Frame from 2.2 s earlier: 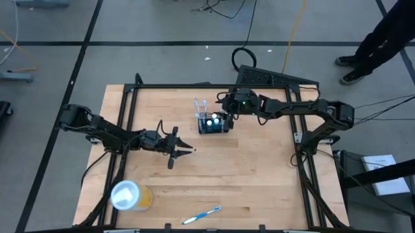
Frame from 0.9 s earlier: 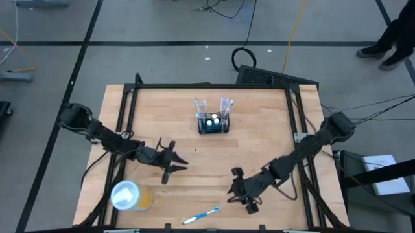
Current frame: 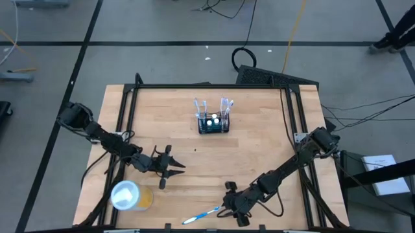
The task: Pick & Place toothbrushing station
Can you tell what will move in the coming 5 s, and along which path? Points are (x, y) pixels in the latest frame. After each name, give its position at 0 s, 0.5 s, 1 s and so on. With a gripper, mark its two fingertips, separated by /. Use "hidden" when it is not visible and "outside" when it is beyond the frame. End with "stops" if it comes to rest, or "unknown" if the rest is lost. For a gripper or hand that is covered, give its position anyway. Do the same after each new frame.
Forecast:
blue and white toothbrush: (202, 216) (200, 216) (200, 216) (200, 207) (201, 196) (201, 196) (201, 196) (201, 196) (203, 196) (210, 203) (214, 206)
robot's left gripper: (186, 168)/(185, 172) (186, 168)/(185, 172) (186, 168)/(185, 172) (186, 168)/(185, 172) (186, 170)/(185, 174) (196, 181)/(197, 187) (200, 194)/(204, 201) (196, 195)/(201, 201) (196, 194)/(199, 198) (196, 190)/(196, 190) (194, 173)/(194, 173)
robot's right gripper: (225, 216)/(222, 208) (223, 210)/(221, 202) (220, 207)/(220, 206) (214, 193)/(214, 193) (208, 172)/(208, 172) (214, 170)/(213, 162) (236, 169)/(235, 160) (240, 176)/(239, 167) (239, 174)/(238, 166) stops

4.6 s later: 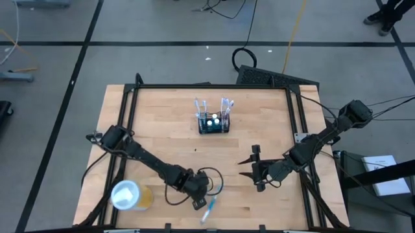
blue and white toothbrush: (211, 205) (214, 206) (215, 207) (215, 207) (216, 208) (215, 200) (211, 184) (199, 163) (193, 152) (192, 145) (194, 144)
robot's left gripper: (196, 188)/(196, 188) (201, 177)/(201, 177) (211, 196)/(213, 202) (215, 192)/(219, 200) (217, 196)/(220, 204) (216, 192)/(217, 194) (214, 180)/(214, 180) (207, 161)/(207, 161) (196, 149)/(196, 149) (192, 140)/(192, 140) (194, 140)/(194, 140)
robot's right gripper: (239, 173)/(238, 165) (239, 172)/(238, 164) (241, 174)/(240, 166) (241, 174)/(240, 166) (243, 174)/(242, 166) (243, 172)/(243, 164) (250, 172)/(250, 163) (250, 172)/(251, 163) (243, 168)/(244, 159) (215, 144)/(215, 135) (199, 143)/(198, 134)

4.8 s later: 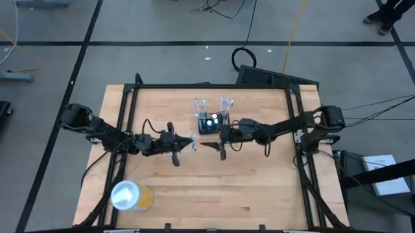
blue and white toothbrush: (194, 144) (194, 143) (195, 142) (195, 142) (195, 142) (195, 142) (192, 139) (202, 125) (206, 111) (204, 110) (201, 112)
robot's left gripper: (194, 139)/(194, 139) (195, 139)/(195, 139) (195, 138)/(195, 138) (195, 138)/(195, 138) (195, 138)/(195, 138) (195, 139)/(195, 139) (196, 137)/(196, 139) (186, 137)/(186, 141) (182, 139)/(182, 142) stops
robot's right gripper: (201, 143)/(200, 135) (198, 141)/(197, 132) (196, 138)/(196, 130) (188, 141)/(188, 133) (188, 141)/(188, 136) (188, 142)/(188, 140) (192, 138)/(192, 136) (194, 130)/(194, 129) (201, 107)/(201, 105) (197, 106)/(197, 105) (197, 107)/(197, 106)

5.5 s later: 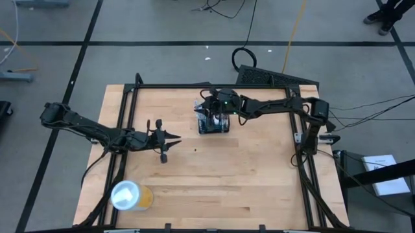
robot's left gripper: (181, 137)/(182, 141) (181, 137)/(182, 140) (181, 137)/(182, 140) (181, 137)/(181, 140) (181, 136)/(181, 140) (178, 135)/(178, 139) (155, 136)/(154, 140) (134, 147)/(132, 151) (138, 148)/(136, 152) (141, 139)/(140, 143) (144, 140)/(143, 144)
robot's right gripper: (194, 110)/(194, 109) (194, 110)/(194, 109) (194, 110)/(194, 109) (192, 110)/(193, 105) (190, 109)/(192, 99) (203, 110)/(204, 99) (231, 144)/(230, 136) (249, 160)/(248, 155) (278, 154)/(278, 154) (276, 144)/(276, 144) (268, 158)/(268, 157)

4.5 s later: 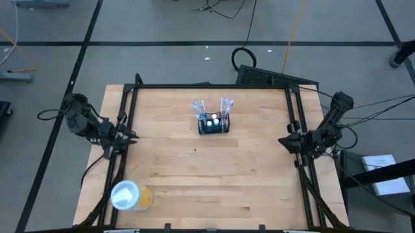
robot's left gripper: (141, 139)/(140, 143) (144, 140)/(143, 144) (150, 160)/(148, 164) (151, 165)/(150, 169) (162, 149)/(161, 153) (164, 141)/(163, 145) (166, 142)/(165, 146) (167, 145)/(166, 148) (167, 140)/(167, 144) (167, 135)/(167, 139) (167, 137)/(167, 140)
robot's right gripper: (276, 144)/(276, 144) (268, 158)/(268, 157) (270, 165)/(270, 165) (272, 169)/(271, 169) (272, 170)/(272, 169) (266, 165)/(266, 165) (258, 142)/(258, 142) (261, 144)/(261, 144) (263, 151)/(263, 150) (260, 148)/(260, 148) (259, 137)/(259, 137)

